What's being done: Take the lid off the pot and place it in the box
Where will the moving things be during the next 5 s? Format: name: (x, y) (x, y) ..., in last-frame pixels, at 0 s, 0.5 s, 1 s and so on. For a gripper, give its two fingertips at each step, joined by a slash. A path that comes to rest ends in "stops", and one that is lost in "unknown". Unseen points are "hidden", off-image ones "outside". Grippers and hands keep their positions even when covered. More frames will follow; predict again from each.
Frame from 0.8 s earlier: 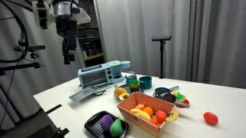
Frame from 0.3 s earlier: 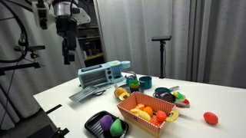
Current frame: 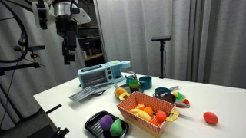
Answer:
robot gripper: (67, 64)/(72, 61) (67, 64)/(72, 61) (67, 65)/(72, 62) (85, 72)/(90, 68) (108, 78)/(113, 76) (119, 78)/(125, 78) (126, 78)/(133, 80) (126, 78)/(133, 80) (128, 83)/(135, 86) (135, 87)/(142, 91) (145, 88)/(153, 92)

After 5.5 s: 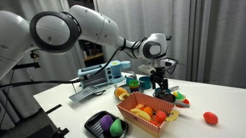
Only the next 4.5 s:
dark glass lid: (167, 97) (167, 97) (170, 98) (169, 98) (168, 97) (164, 92) (159, 87) (154, 85) (146, 92) (139, 99)
robot gripper: (154, 89)/(164, 93) (157, 91)/(168, 95) (160, 94)/(171, 97) (160, 96)/(169, 97) (159, 94)/(166, 95) (156, 89)/(162, 90) (152, 83)/(158, 84) (146, 81)/(153, 82) (137, 87)/(145, 88) (129, 93)/(138, 93)

